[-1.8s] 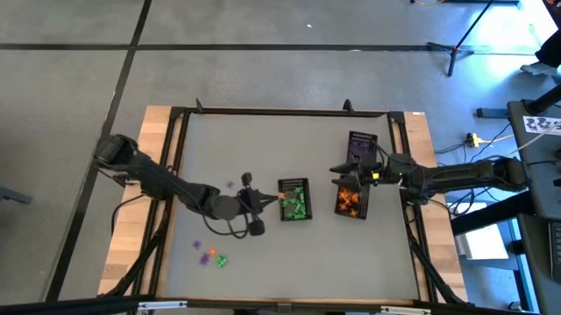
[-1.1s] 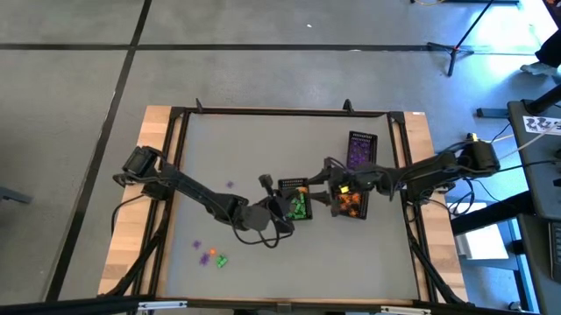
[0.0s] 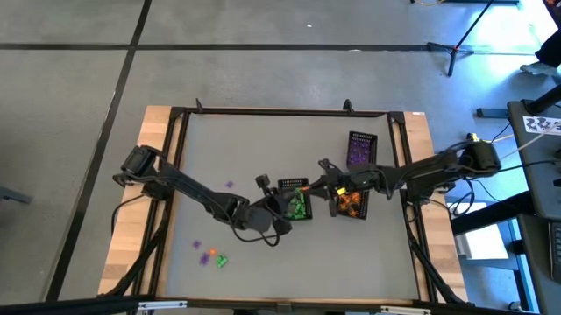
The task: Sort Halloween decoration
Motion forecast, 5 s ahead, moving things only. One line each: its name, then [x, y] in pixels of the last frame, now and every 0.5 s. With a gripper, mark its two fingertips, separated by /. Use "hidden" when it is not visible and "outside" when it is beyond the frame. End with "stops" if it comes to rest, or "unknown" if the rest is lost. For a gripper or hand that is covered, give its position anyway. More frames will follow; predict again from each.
orange spider decoration: [304, 188] hidden hidden hidden [345, 188] stops
purple spider decoration: [230, 184] [230, 184] [230, 184] [230, 184] [230, 184] [230, 184] hidden hidden hidden hidden [284, 188]
robot's left gripper: [294, 190]/[295, 194] [279, 201]/[280, 210] [271, 196]/[273, 204] [270, 196]/[272, 204] [270, 194]/[272, 201] [260, 187]/[263, 194] [232, 179]/[237, 183] [228, 180]/[233, 184] [227, 184]/[230, 187] [252, 176]/[252, 177] [283, 193]/[283, 193]
robot's right gripper: [302, 192]/[302, 191] [333, 191]/[333, 191] [343, 190]/[343, 190] [350, 191]/[350, 190] [352, 198]/[353, 196] [345, 199]/[348, 188] [342, 191]/[347, 180] [342, 192]/[346, 180] [343, 192]/[347, 180] [343, 186]/[349, 175] [325, 201]/[328, 188]

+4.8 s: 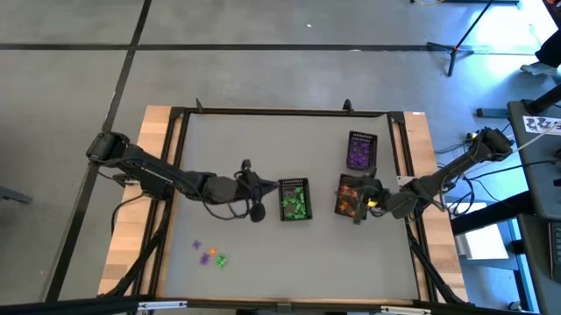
purple spider decoration: [280, 184] [288, 195] [293, 202] [291, 204] hidden [314, 171] [350, 156] [358, 153] stops
robot's left gripper: [279, 184]/[279, 185] [285, 199]/[285, 199] [289, 203]/[289, 203] [289, 205]/[289, 205] [289, 205]/[289, 208] [277, 194]/[279, 203] [266, 194]/[268, 203] [266, 194]/[269, 202] [261, 203]/[261, 213] [238, 240]/[239, 248] [224, 260]/[226, 268]
robot's right gripper: [336, 192]/[340, 181] [309, 205]/[309, 192] [286, 213]/[286, 199] [285, 210]/[285, 203] [285, 207]/[285, 207] [301, 182]/[301, 182] [352, 152]/[353, 152] [360, 150]/[366, 146] [347, 165]/[352, 158] stops

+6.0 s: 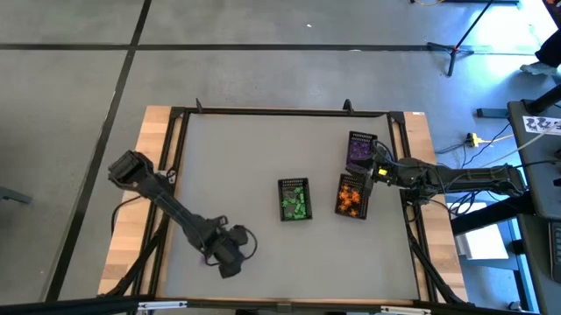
orange pumpkin decoration: hidden hidden hidden [210, 250] hidden hidden hidden hidden hidden hidden [232, 251]
robot's left gripper: [233, 249]/[233, 250] [287, 208]/[287, 208] [299, 191]/[300, 197] [248, 197]/[250, 205] [222, 236]/[225, 242] [211, 248]/[216, 253] [213, 255]/[218, 260] [221, 256]/[221, 256] [257, 230]/[257, 231] [300, 200]/[300, 200] [305, 200]/[305, 205]

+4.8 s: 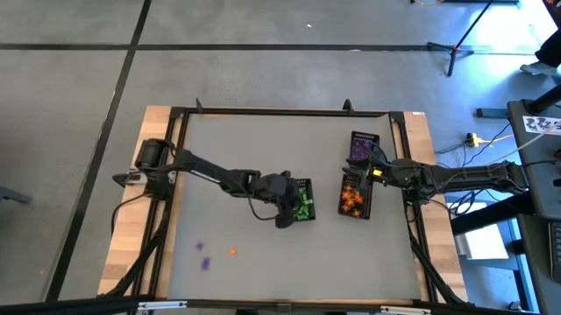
orange pumpkin decoration: [232, 251] [232, 251] hidden hidden hidden hidden hidden hidden hidden hidden [305, 219]
robot's left gripper: [305, 203]/[305, 205] [292, 196]/[293, 201] [261, 231]/[261, 238] [243, 250]/[243, 256] [233, 248]/[234, 253] [235, 248]/[235, 249] [241, 235]/[241, 235] [278, 236]/[278, 236] [301, 222]/[301, 222] [307, 215]/[307, 215] [306, 214]/[306, 214]
robot's right gripper: [342, 169]/[346, 161] [343, 169]/[346, 161] [342, 169]/[346, 161] [342, 169]/[346, 161] [342, 170]/[346, 162] [342, 170]/[346, 162] [342, 169]/[346, 162] [340, 178]/[341, 169] [327, 195]/[324, 185] [312, 208]/[308, 197] [305, 226]/[298, 216]

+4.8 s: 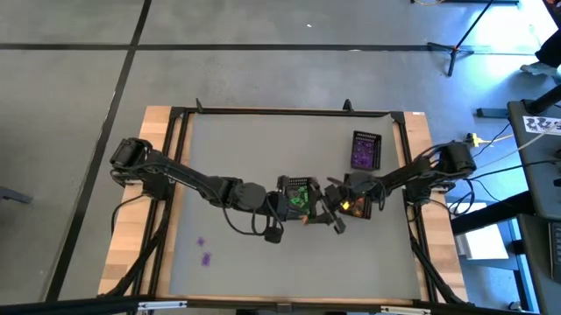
orange pumpkin decoration: [305, 219] [305, 219] [304, 219] hidden hidden [347, 193] [347, 194] [347, 194] hidden hidden hidden
robot's left gripper: [306, 213]/[306, 213] [305, 214]/[305, 214] [305, 214]/[305, 214] [288, 201]/[288, 201] [273, 200]/[273, 200] [265, 201]/[265, 201] [228, 215]/[230, 219] [207, 229]/[211, 235] [193, 236]/[198, 242] [205, 236]/[206, 236] [248, 211]/[248, 211]
robot's right gripper: [304, 223]/[298, 212] [305, 226]/[298, 216] [301, 220]/[300, 220] [305, 217]/[305, 216] [344, 184]/[344, 183] [346, 191]/[349, 185] [331, 185]/[334, 177] [331, 185]/[333, 177] [327, 188]/[329, 180] [322, 189]/[324, 181] [314, 194]/[315, 185]

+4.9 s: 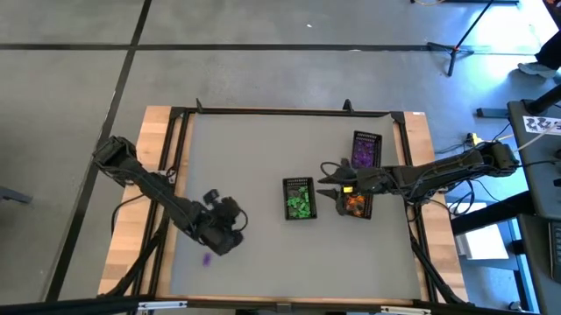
purple spider decoration: hidden hidden [298, 198] hidden hidden hidden [362, 152] stops
robot's left gripper: [237, 214]/[237, 214] [284, 207]/[284, 207] [298, 197]/[298, 197] [300, 197]/[300, 197] [300, 197]/[300, 200] [277, 186]/[279, 193] [265, 192]/[268, 199] [267, 192]/[270, 198] [260, 208]/[262, 215] [224, 246]/[227, 252] [202, 259]/[206, 264]
robot's right gripper: [317, 191]/[319, 183] [301, 209]/[299, 199] [295, 208]/[293, 199] [295, 204]/[294, 201] [294, 204]/[294, 204] [307, 188]/[307, 187] [354, 151]/[355, 150] [362, 148]/[369, 143] [351, 167]/[353, 156] stops

